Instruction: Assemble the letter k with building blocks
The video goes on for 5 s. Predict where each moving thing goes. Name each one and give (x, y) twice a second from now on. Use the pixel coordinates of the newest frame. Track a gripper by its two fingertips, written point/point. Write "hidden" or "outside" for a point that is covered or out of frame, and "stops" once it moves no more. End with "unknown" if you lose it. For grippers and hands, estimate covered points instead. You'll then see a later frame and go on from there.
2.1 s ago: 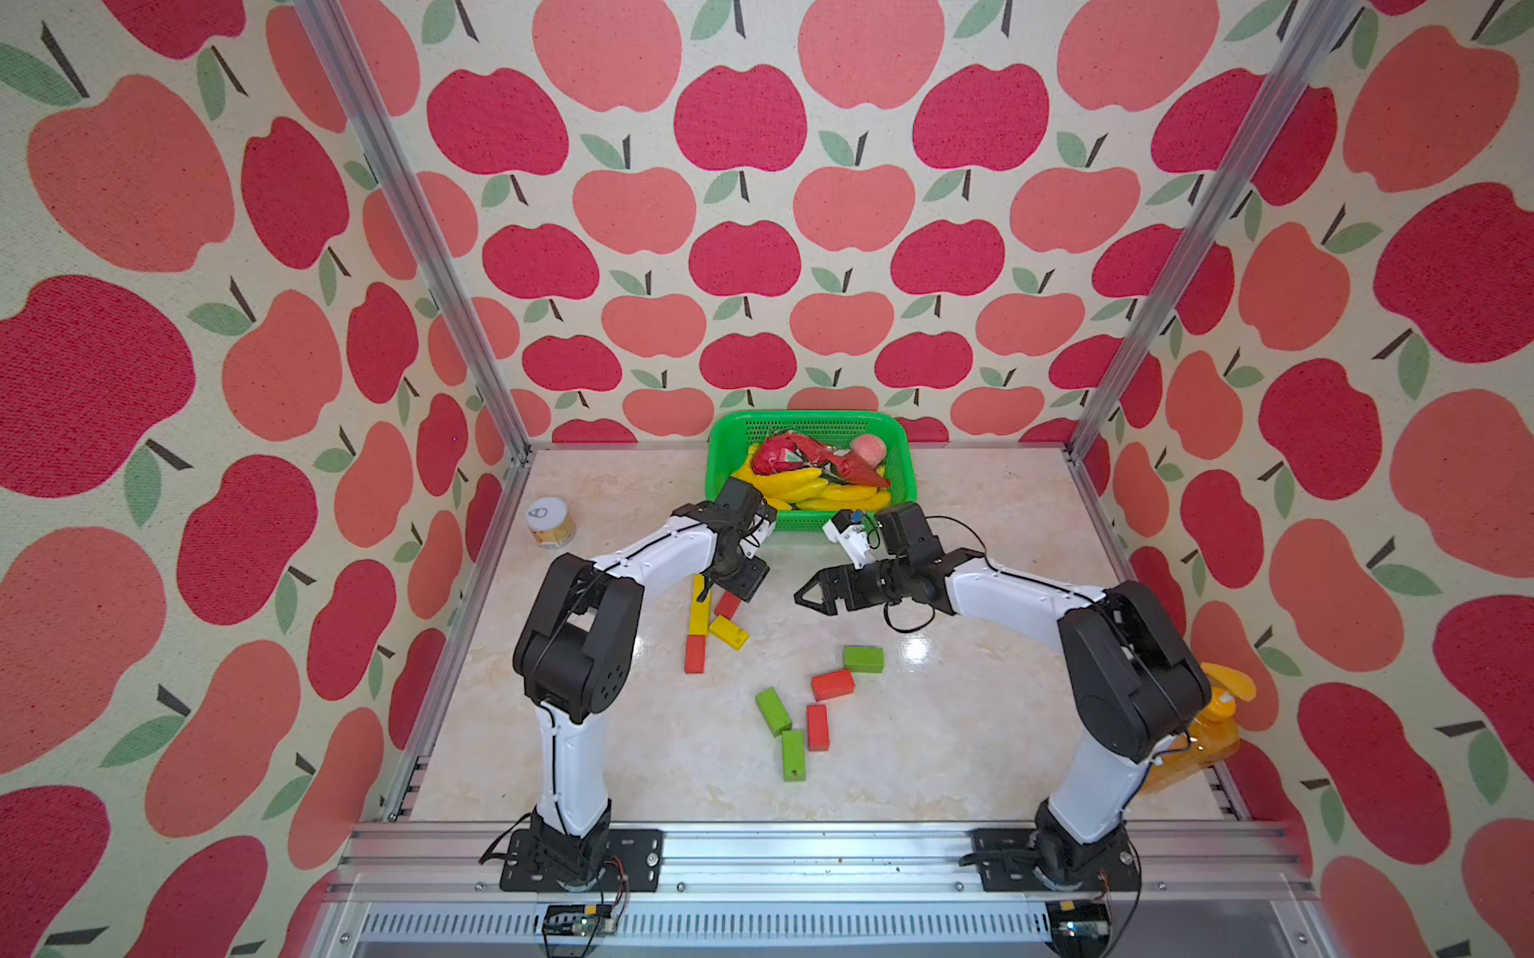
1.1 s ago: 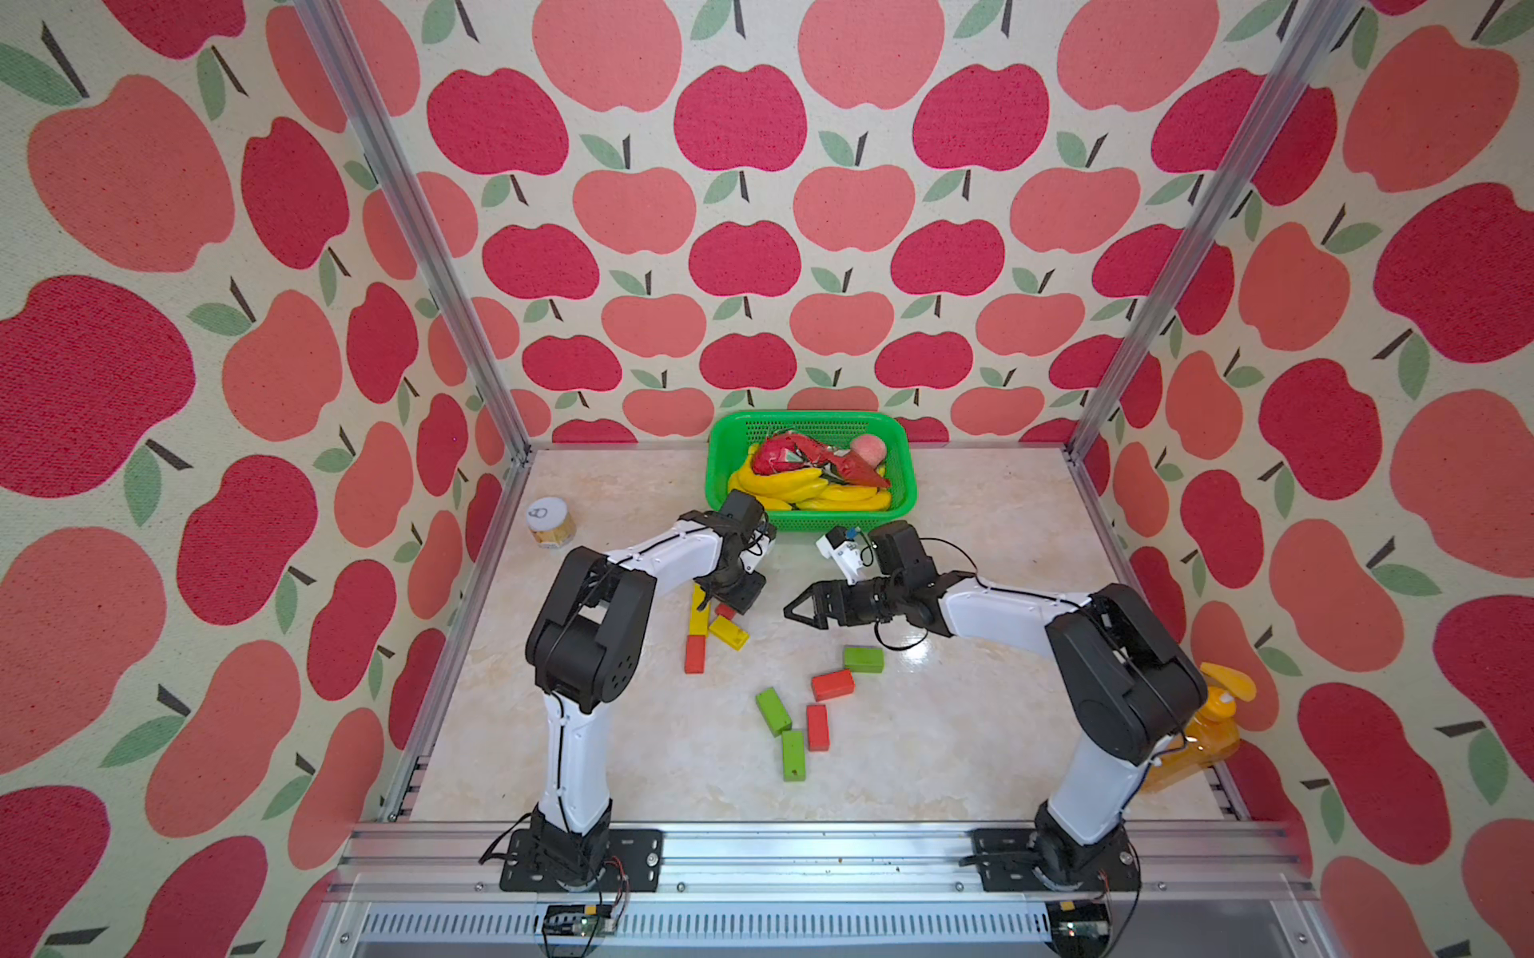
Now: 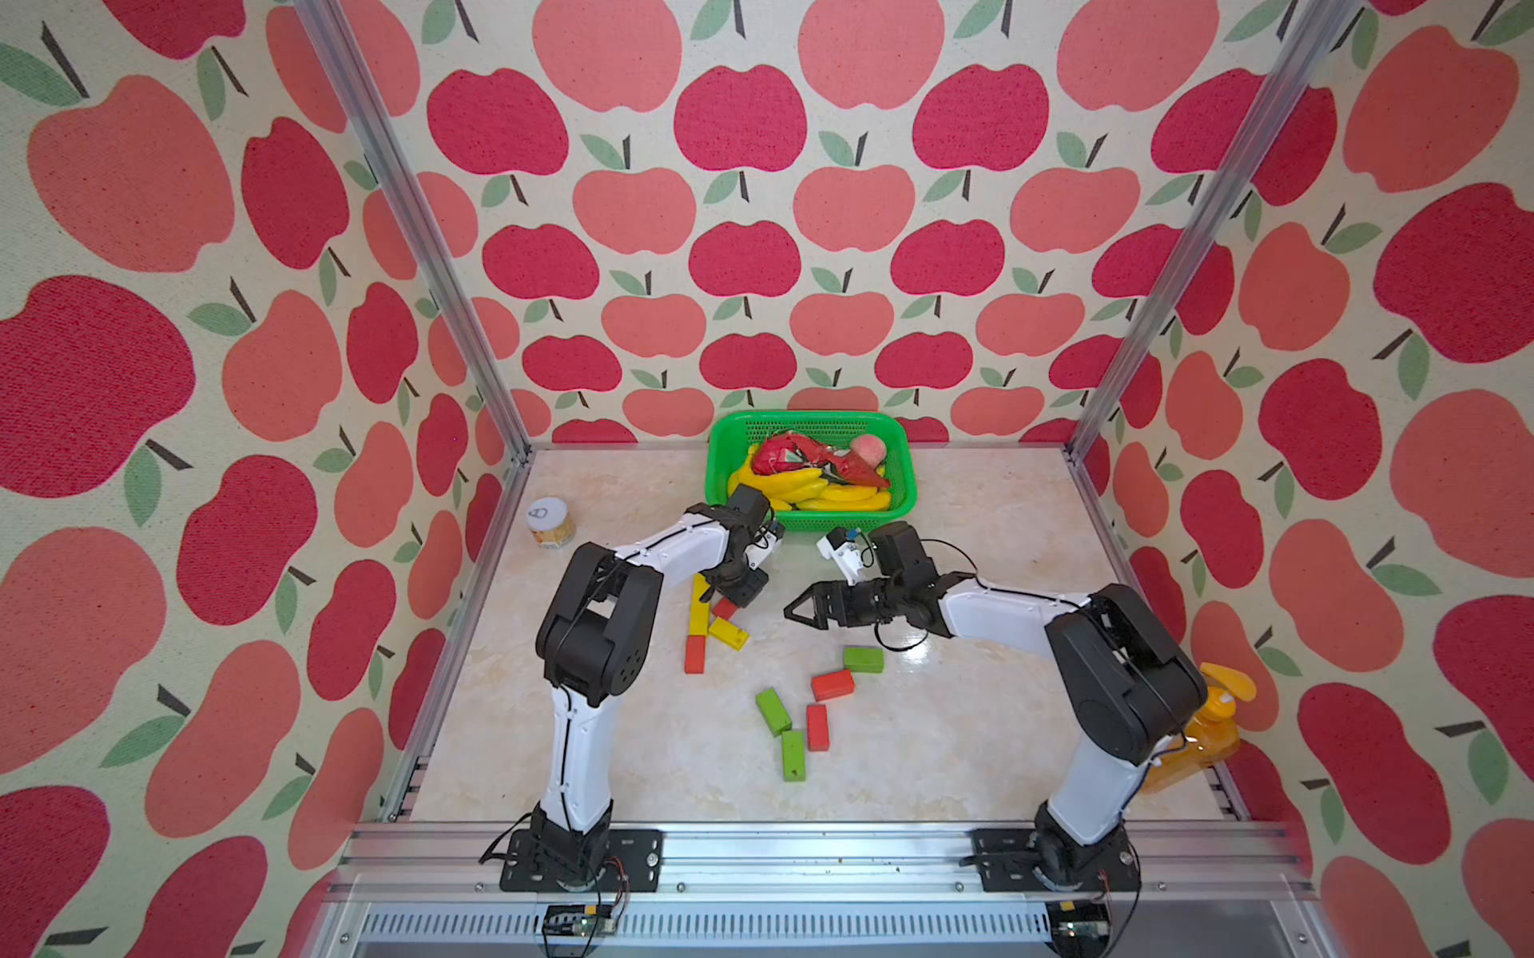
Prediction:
robot's left gripper: (734, 589)/(747, 599) (736, 588)/(747, 599) (737, 587)/(748, 599) (732, 580)/(752, 602) (726, 549)/(761, 585) (659, 612)/(691, 617) (657, 662)/(668, 662) (661, 655)/(684, 653) (656, 646)/(682, 645) stops

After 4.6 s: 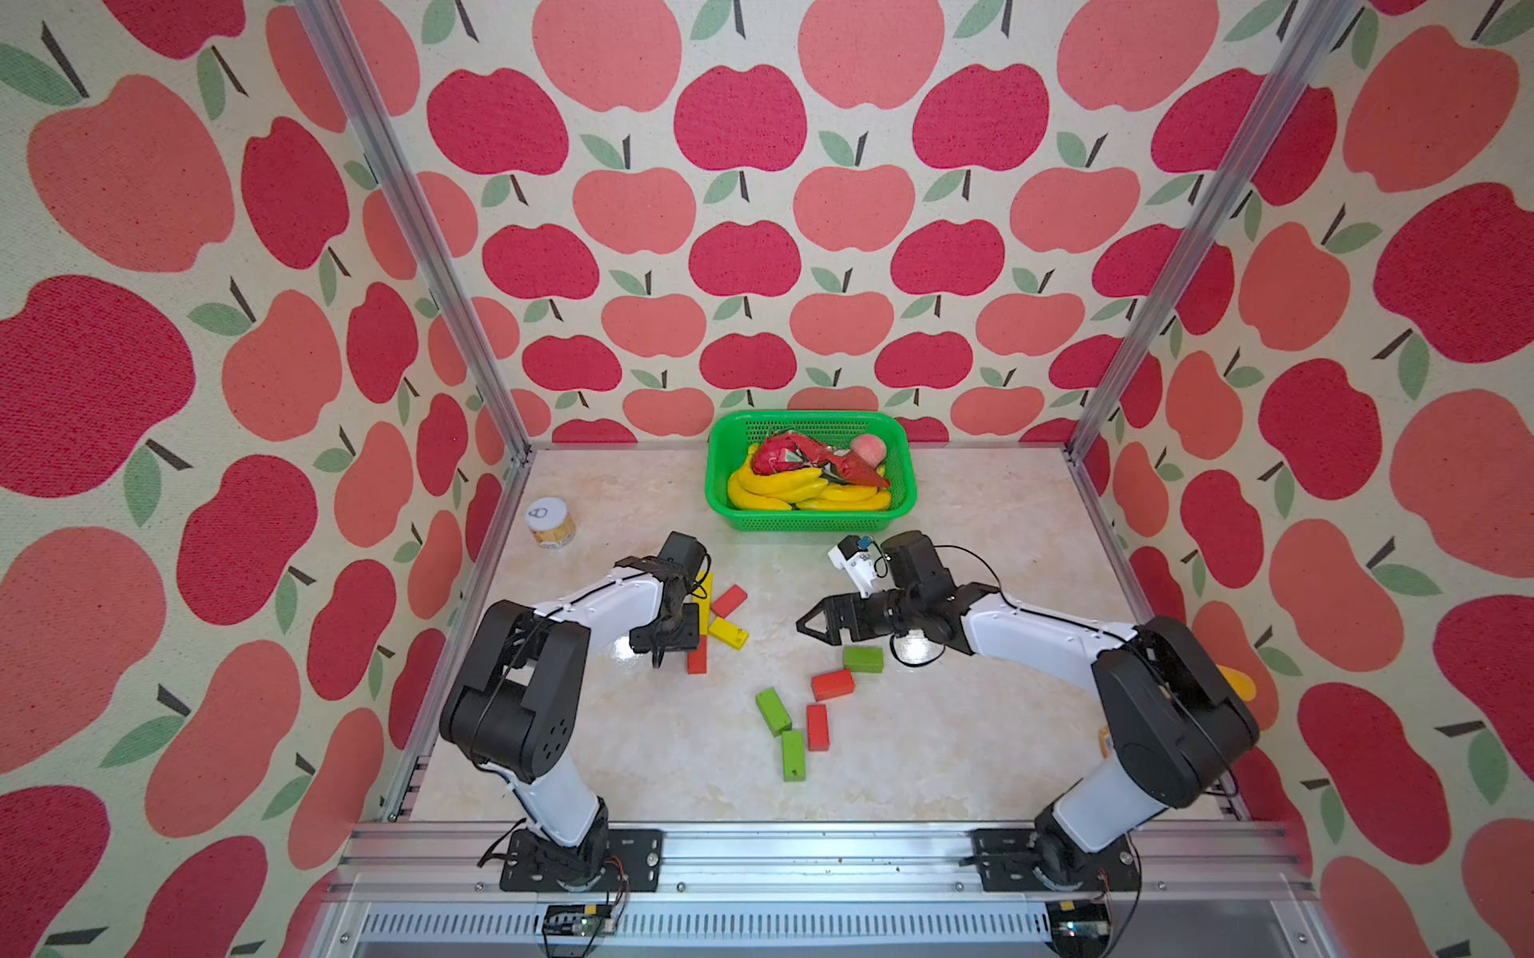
green block: (863, 659) (863, 659) (863, 659) (863, 659) (863, 659) (865, 652) (870, 635) (836, 577) (817, 594) stops
robot's left gripper: (653, 644)/(685, 643) (640, 641)/(674, 640) (656, 603)/(716, 606) (735, 626)/(778, 637) (742, 624)/(783, 637) (735, 619)/(777, 632) (731, 605)/(773, 619) (721, 559)/(766, 575) (699, 565)/(749, 584) stops
robot's right gripper: (798, 626)/(832, 620) (799, 628)/(833, 622) (809, 655)/(847, 630) (851, 666)/(879, 632) (862, 668)/(883, 632) (864, 666)/(874, 645) (868, 649)/(878, 634) (833, 591)/(847, 583) (806, 601)/(823, 600) stops

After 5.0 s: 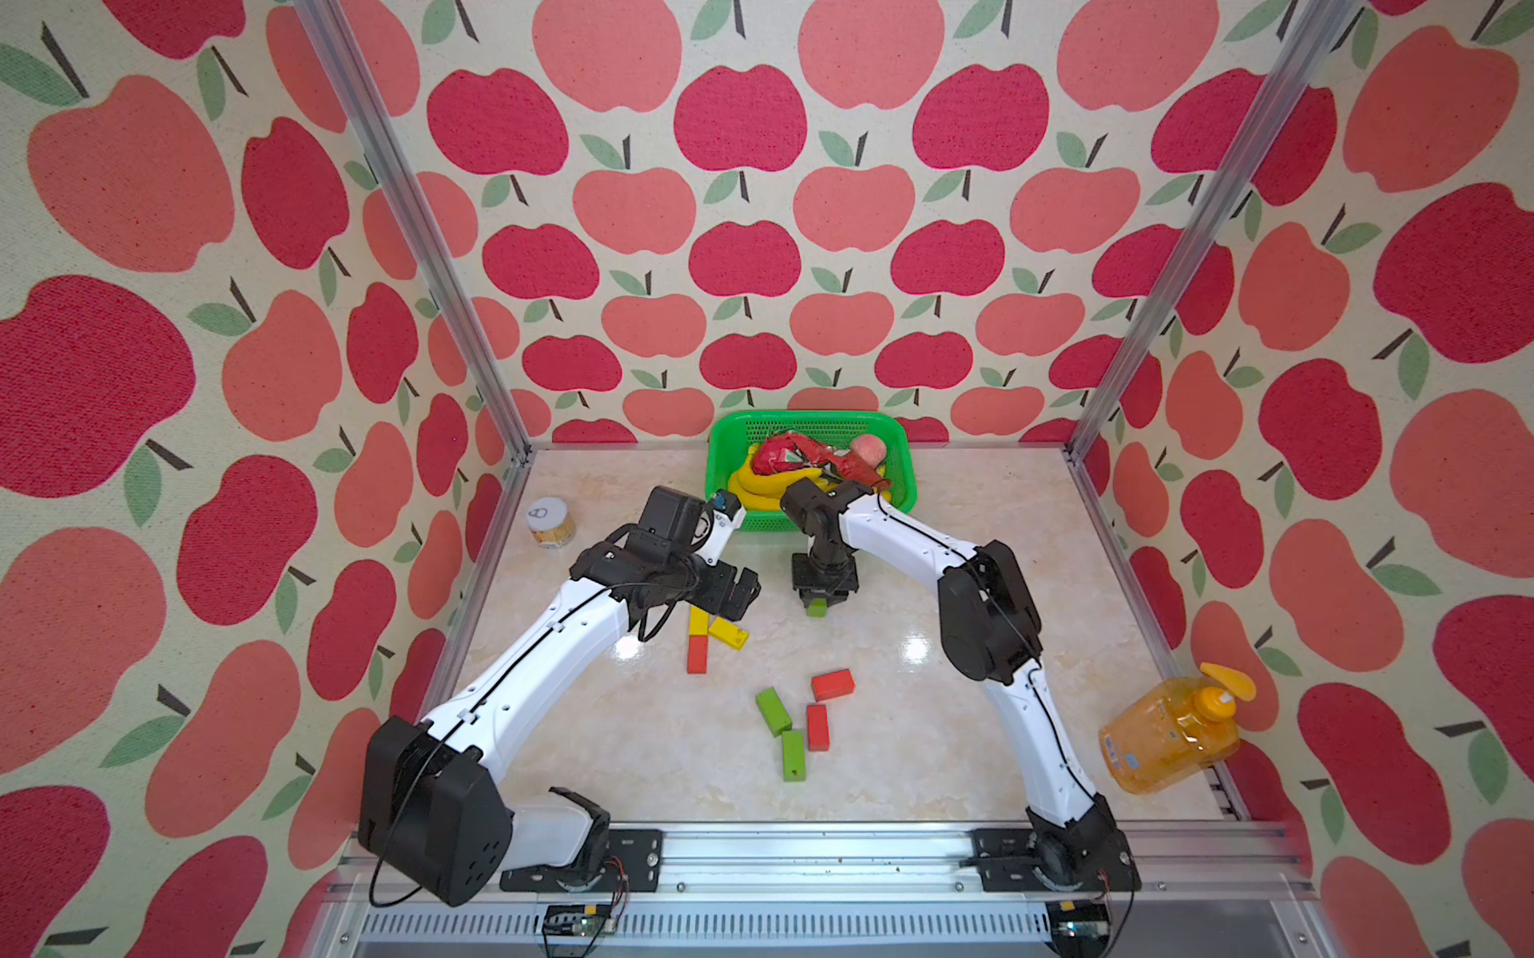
red block: (832, 685) (832, 685) (832, 685) (832, 685) (832, 685) (832, 685) (832, 684) (833, 664) (827, 604) (827, 621) (827, 637)
robot's left gripper: (706, 566)/(758, 591) (707, 567)/(758, 591) (708, 567)/(759, 592) (707, 567)/(757, 591) (727, 588)/(773, 610) (719, 590)/(767, 615) (719, 592)/(766, 617) (715, 591)/(763, 615) (691, 582)/(742, 601) (663, 581)/(715, 591) (663, 583)/(715, 592)
robot's right gripper: (806, 604)/(825, 604) (806, 604)/(830, 605) (798, 602)/(833, 602) (784, 558)/(824, 556) (795, 666)/(847, 681) (815, 660)/(860, 701) (819, 663)/(852, 698) (839, 658)/(854, 672) (818, 603)/(835, 604) (823, 626)/(840, 623) (816, 633)/(833, 631)

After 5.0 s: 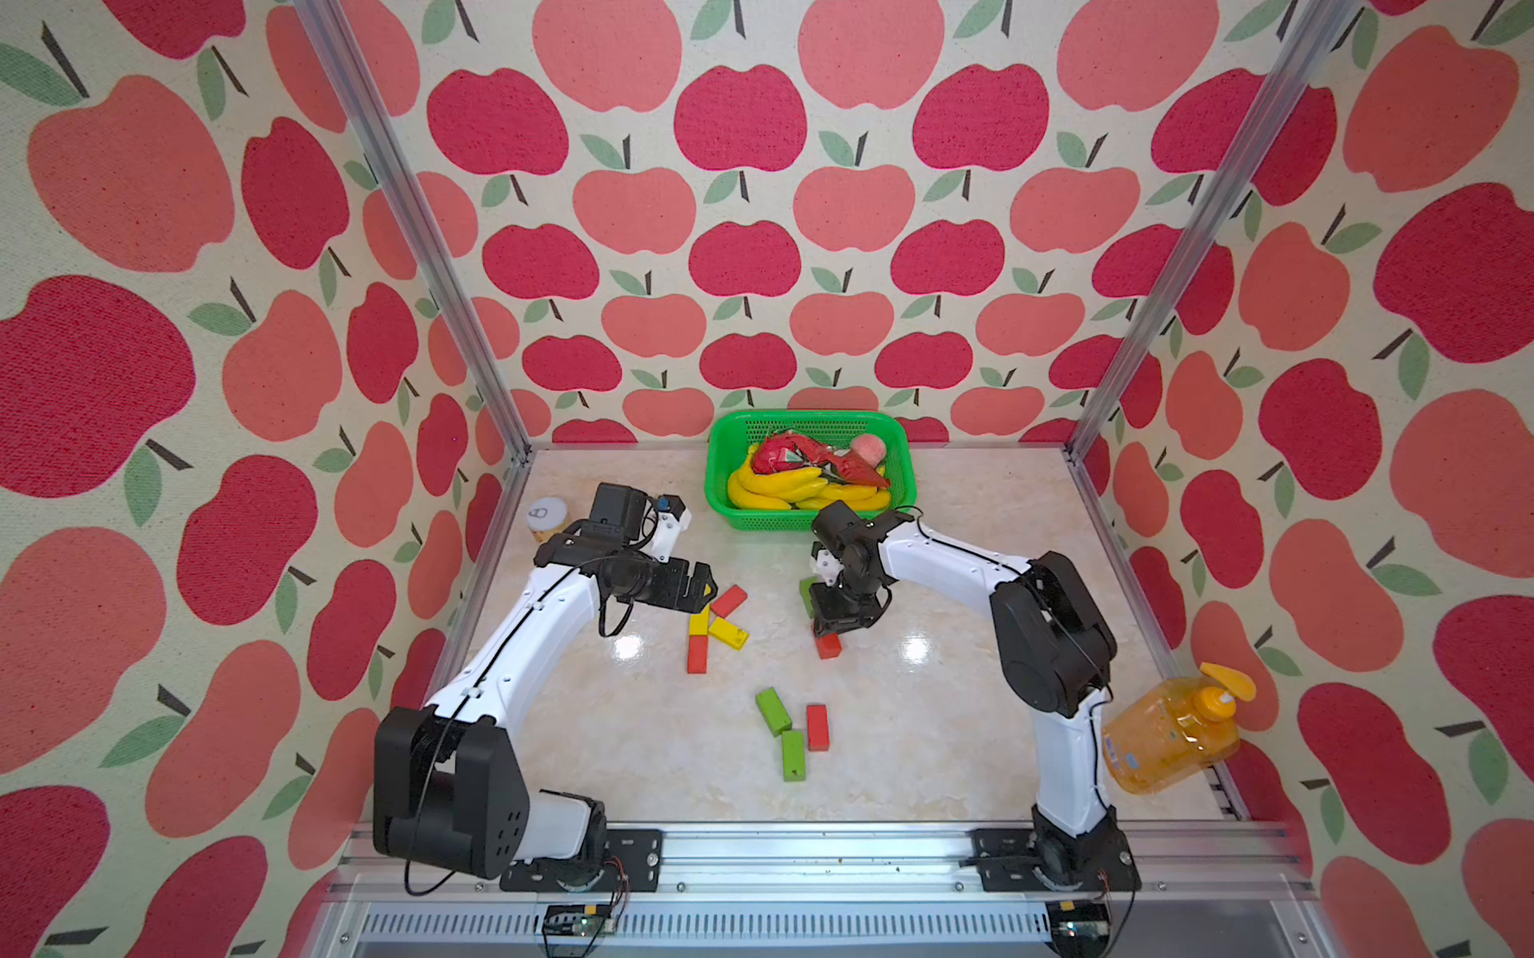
robot's right gripper: (816, 633)/(833, 631) (814, 629)/(831, 629) (811, 625)/(829, 625) (809, 619)/(827, 620) (809, 617)/(826, 618) (807, 617)/(828, 619) (807, 620)/(831, 621) (804, 618)/(829, 619) (805, 617)/(828, 619) (800, 613)/(829, 617) (794, 587)/(834, 590)

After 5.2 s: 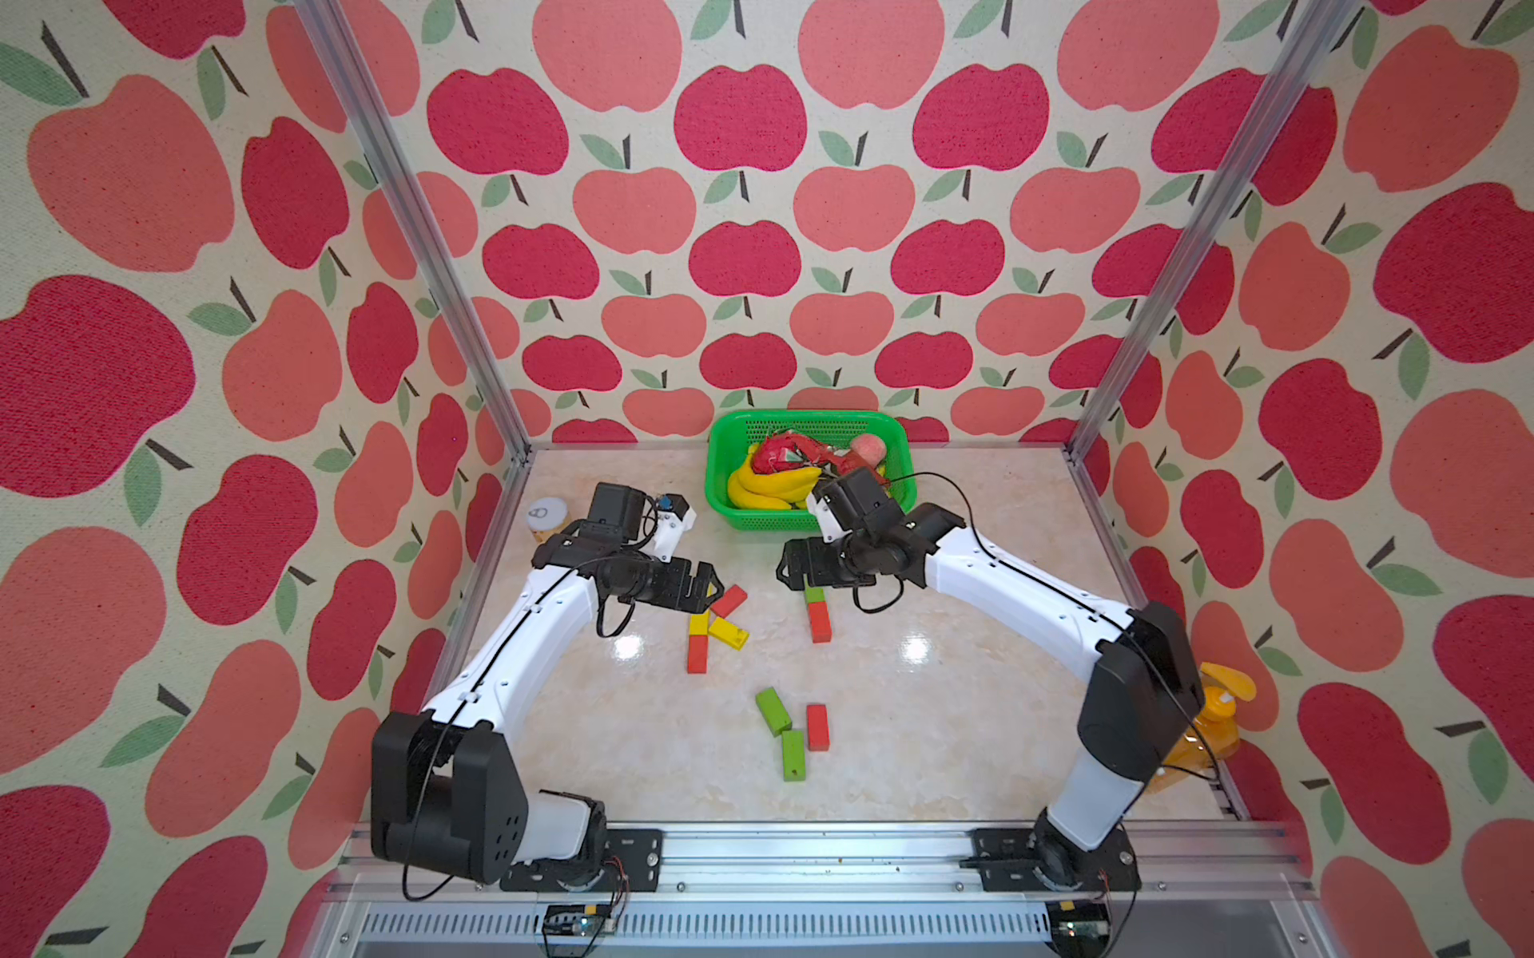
robot's left gripper: (672, 583)/(722, 592) (690, 584)/(731, 597) (761, 598)/(763, 598) (786, 594)/(788, 594) (785, 599)/(786, 600) (790, 596)/(791, 596) (795, 594)/(796, 595) (801, 590)/(802, 591) (801, 589)/(802, 590) (789, 614)/(790, 614) (797, 619)/(798, 620)
robot's right gripper: (779, 574)/(828, 572) (827, 664)/(869, 666) (881, 625)/(916, 638) (853, 599)/(885, 609) (833, 604)/(864, 613) (827, 611)/(858, 619) (834, 618)/(866, 626) (836, 619)/(868, 627) (830, 618)/(861, 626) stops

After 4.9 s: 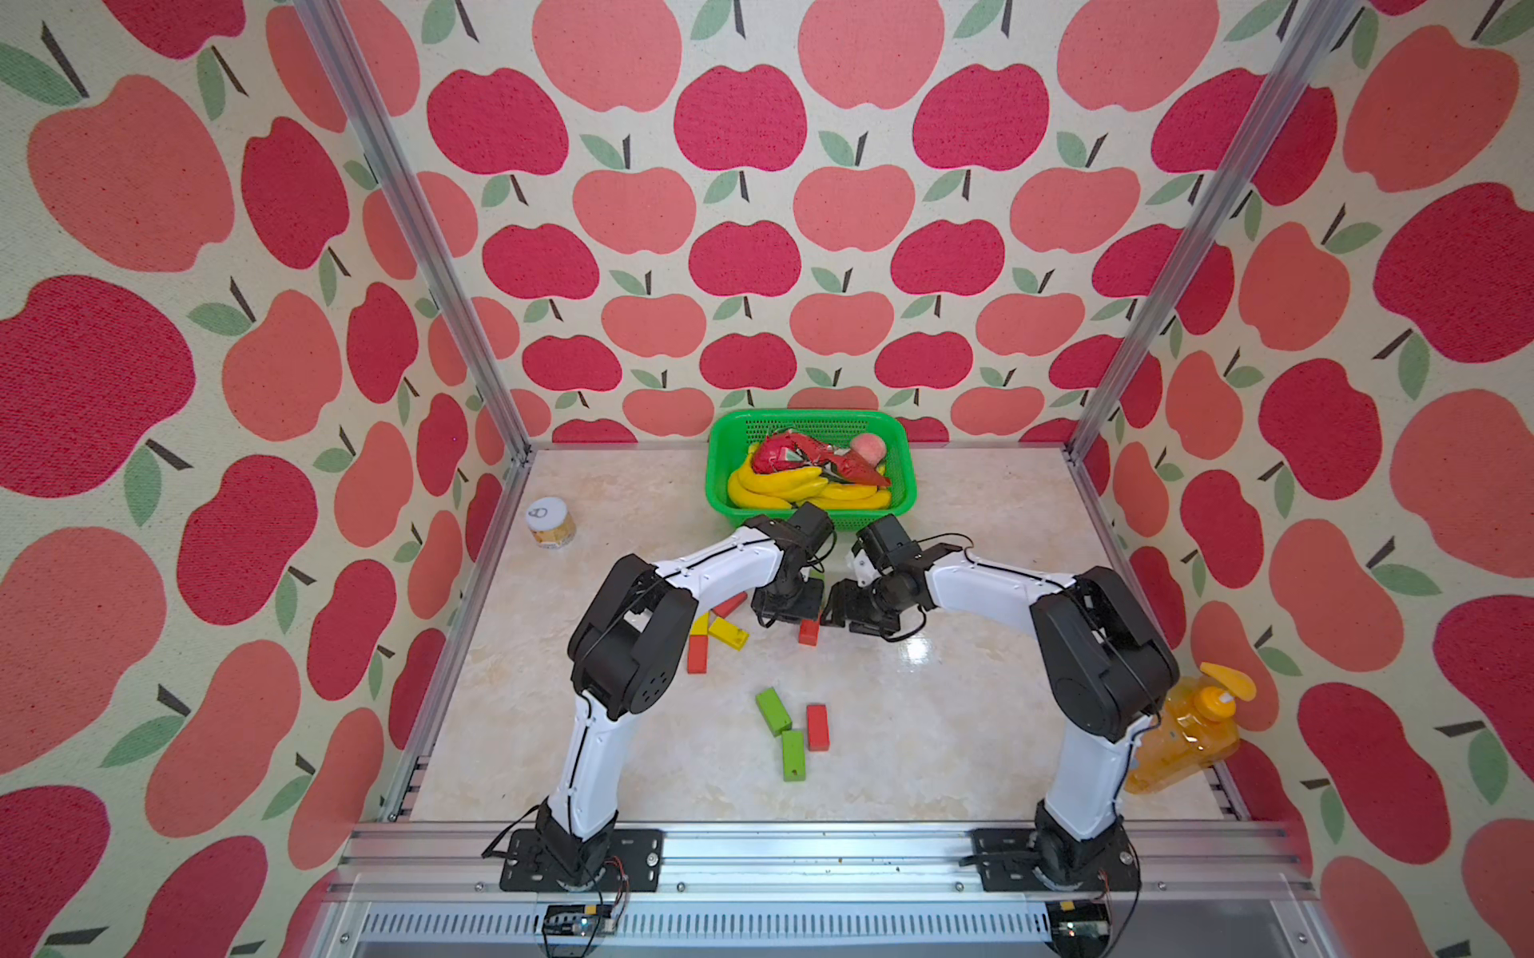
robot's left gripper: (797, 619)/(798, 620) (800, 620)/(801, 620) (802, 622)/(803, 622) (808, 625)/(811, 625) (794, 601)/(821, 606) (822, 623)/(856, 633) (814, 619)/(846, 630) (814, 626)/(831, 631) stops
robot's right gripper: (822, 624)/(851, 631) (823, 622)/(852, 630) (824, 621)/(853, 630) (828, 615)/(856, 624) (864, 620)/(896, 630) (931, 607)/(962, 623) (920, 610)/(948, 627) stops

